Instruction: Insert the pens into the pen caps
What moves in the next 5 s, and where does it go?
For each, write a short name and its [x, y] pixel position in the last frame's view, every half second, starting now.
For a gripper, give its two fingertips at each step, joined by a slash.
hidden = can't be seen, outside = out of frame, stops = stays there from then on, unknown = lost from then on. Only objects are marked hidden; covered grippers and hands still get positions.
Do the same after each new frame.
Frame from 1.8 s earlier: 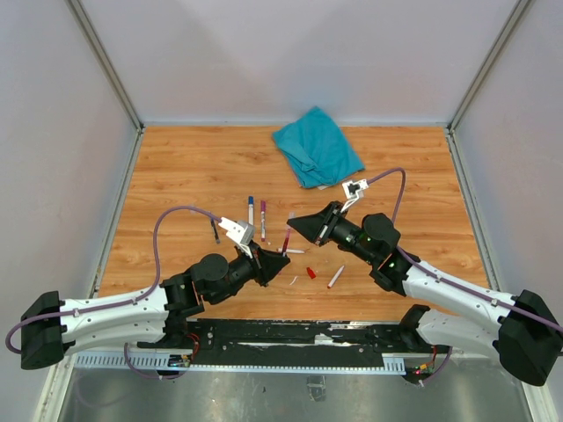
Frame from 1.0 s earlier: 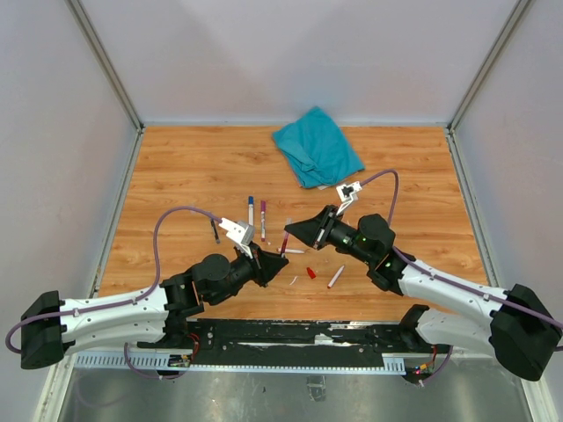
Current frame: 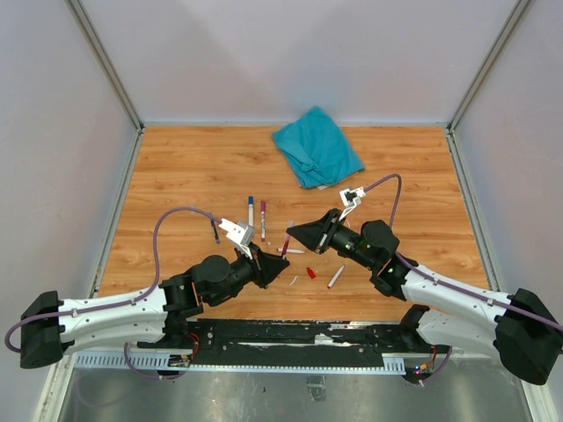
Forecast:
red pen: [285, 247] [286, 247] [283, 241] [279, 236] [278, 234] [281, 239] [284, 244] [284, 244] [284, 246] [284, 252] [281, 261]
clear pen cap: [290, 228] [291, 229] [287, 223] [282, 217] [281, 215] [285, 220] [289, 225] [289, 225] [289, 228] [288, 234] [287, 244]
robot's left gripper: [287, 259]/[287, 259] [287, 259]/[288, 259] [288, 257]/[288, 257] [284, 249]/[284, 249] [281, 247]/[281, 248] [285, 252]/[285, 252] [287, 254]/[288, 255] [287, 255]/[288, 255] [287, 256]/[288, 257] [286, 262]/[286, 262] [282, 269]/[283, 269]
robot's right gripper: [288, 230]/[289, 230] [289, 231]/[290, 230] [287, 229]/[289, 227] [289, 237]/[294, 233] [300, 235]/[313, 225] [287, 216]/[303, 204] [280, 221]/[290, 214] [282, 219]/[285, 217] [282, 223]/[285, 222] [282, 233]/[284, 231] [281, 242]/[284, 241]

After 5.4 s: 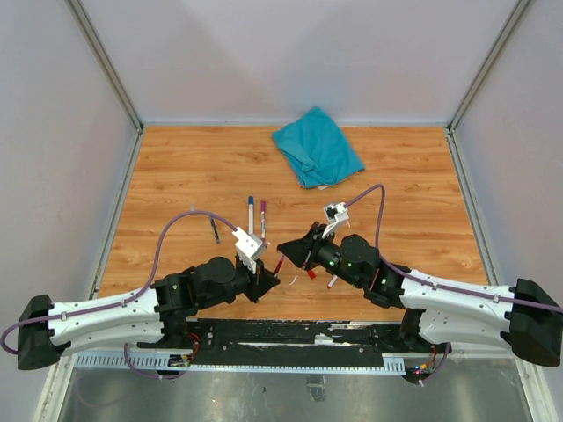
red pen: [279, 266] [277, 255] [272, 249] [280, 231] hidden hidden [277, 225] stops
clear pen cap: [285, 250] [281, 237] [274, 230] [281, 213] hidden hidden hidden hidden hidden hidden hidden
robot's left gripper: [278, 275]/[279, 276] [286, 266]/[287, 266] [276, 261]/[277, 261] [283, 245]/[284, 245] [282, 228]/[283, 228] [275, 226]/[276, 225] [272, 230]/[274, 230] [272, 228]/[278, 228] [273, 228]/[278, 227] [272, 204]/[280, 203] [217, 210]/[225, 208]
robot's right gripper: [278, 250]/[281, 249] [283, 237]/[289, 234] [305, 236]/[330, 224] [337, 231]/[368, 226] [340, 243]/[368, 241] [340, 249]/[368, 247] [337, 253]/[365, 251] stops

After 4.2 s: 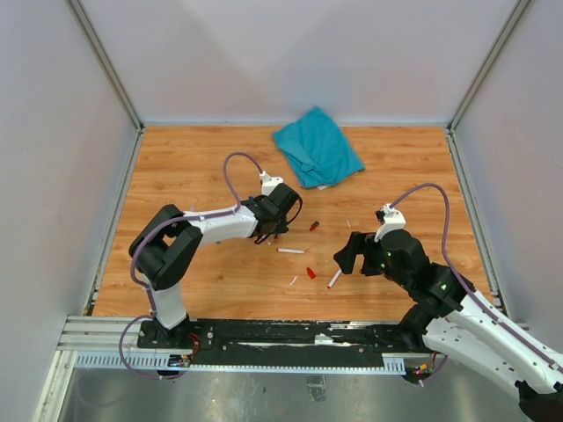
clear pen cap: [193, 208] hidden hidden hidden hidden hidden hidden hidden hidden [273, 280] [273, 280]
robot's left gripper: [273, 225]/[281, 225] [254, 201]/[262, 200] [195, 208]/[203, 204] [186, 208]/[198, 203] [186, 211]/[196, 207] [189, 208]/[193, 206] [211, 197]/[215, 196] [267, 258]/[270, 259] [271, 276]/[276, 277] [267, 271]/[278, 273] [252, 243]/[268, 244]
robot's right gripper: [336, 255]/[364, 252] [336, 255]/[364, 252] [335, 257]/[363, 254] [336, 262]/[364, 259] [335, 264]/[362, 260] [334, 265]/[361, 261] [337, 267]/[364, 263] [334, 266]/[361, 262] stops

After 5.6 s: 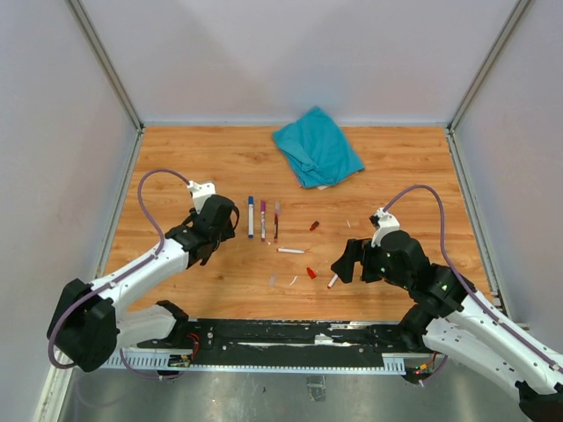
thin dark blue pen: hidden hidden hidden hidden hidden [276, 232] [299, 248] [301, 248] [301, 246] [299, 247] [288, 240]
robot's left gripper: [212, 229]/[227, 225] [210, 236]/[222, 233] [214, 234]/[219, 233] [217, 232]/[218, 231] [226, 218]/[228, 218] [273, 243]/[275, 244] [296, 259]/[297, 259] [298, 256]/[299, 257] [297, 256]/[303, 258] [301, 257]/[302, 258] [289, 251]/[290, 251]
robot's right gripper: [333, 265]/[360, 261] [333, 265]/[360, 261] [333, 265]/[360, 260] [334, 265]/[361, 260] [328, 257]/[354, 254] [308, 239]/[329, 238] [304, 235]/[318, 236] [300, 237]/[304, 237] [298, 239]/[299, 239] [297, 241]/[298, 241] [298, 243]/[310, 242]

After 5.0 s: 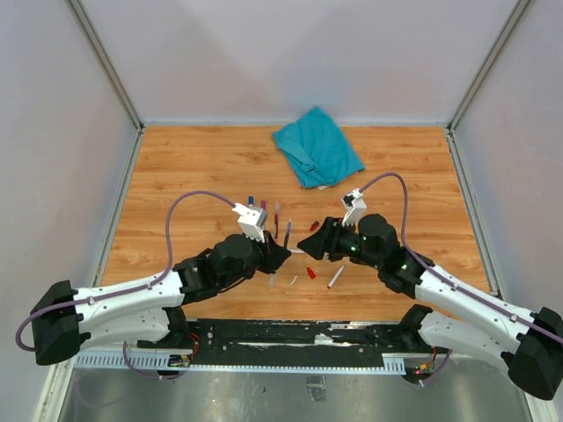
thin dark blue pen: [287, 240] [240, 211] [222, 208] [201, 206] [195, 206] [192, 206] [189, 207] stops
robot's left gripper: [288, 250]/[289, 250] [245, 221]/[247, 221] [226, 218]/[227, 218] [205, 216]/[207, 216] [199, 215]/[201, 215] [197, 216]/[199, 216] [195, 216]/[196, 216] stops
robot's right gripper: [299, 243]/[311, 242] [316, 245]/[341, 242] [308, 260]/[335, 252] [282, 266]/[309, 256] [270, 268]/[298, 251] [281, 274]/[291, 243] [281, 300]/[268, 271] [276, 293]/[263, 274] [274, 289]/[264, 275] [273, 287]/[264, 276] [270, 282]/[268, 279]

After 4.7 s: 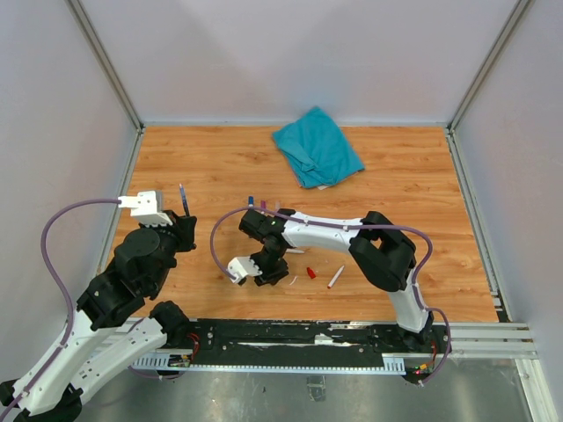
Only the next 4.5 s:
robot's right gripper: [272, 285]/[267, 277] [271, 280]/[270, 277] [273, 266]/[274, 262] [284, 274]/[287, 272] [287, 279]/[290, 276] [287, 282]/[292, 278] [285, 284]/[294, 276] [286, 284]/[291, 279] [289, 283]/[291, 281] [288, 269]/[290, 266]

